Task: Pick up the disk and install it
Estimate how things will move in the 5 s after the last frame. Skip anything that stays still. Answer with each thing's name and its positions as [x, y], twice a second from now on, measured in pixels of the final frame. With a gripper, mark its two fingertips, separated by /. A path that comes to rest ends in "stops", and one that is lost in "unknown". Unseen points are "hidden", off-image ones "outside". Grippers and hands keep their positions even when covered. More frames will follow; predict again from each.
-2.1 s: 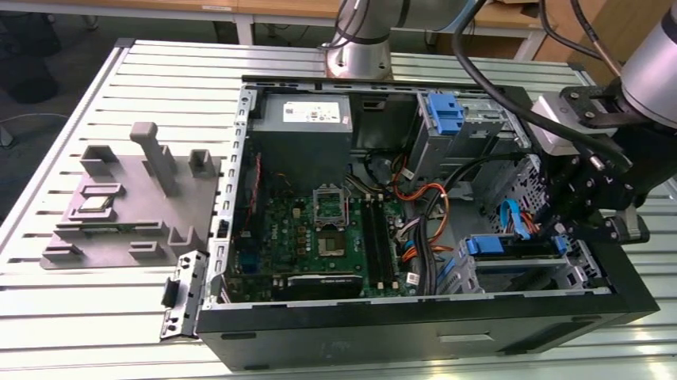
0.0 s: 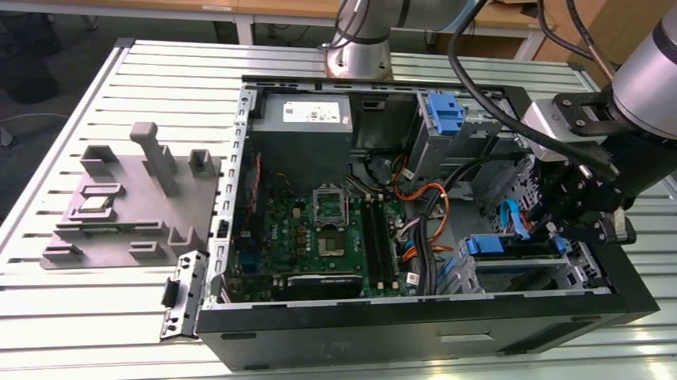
gripper: [533, 219]/[538, 230] [533, 220]/[538, 231] [533, 220]/[538, 231] [533, 221]/[538, 231] [533, 221]/[538, 231] [539, 215]/[544, 226] [545, 208]/[551, 219] [547, 208]/[552, 219] [550, 215]/[556, 226] stops

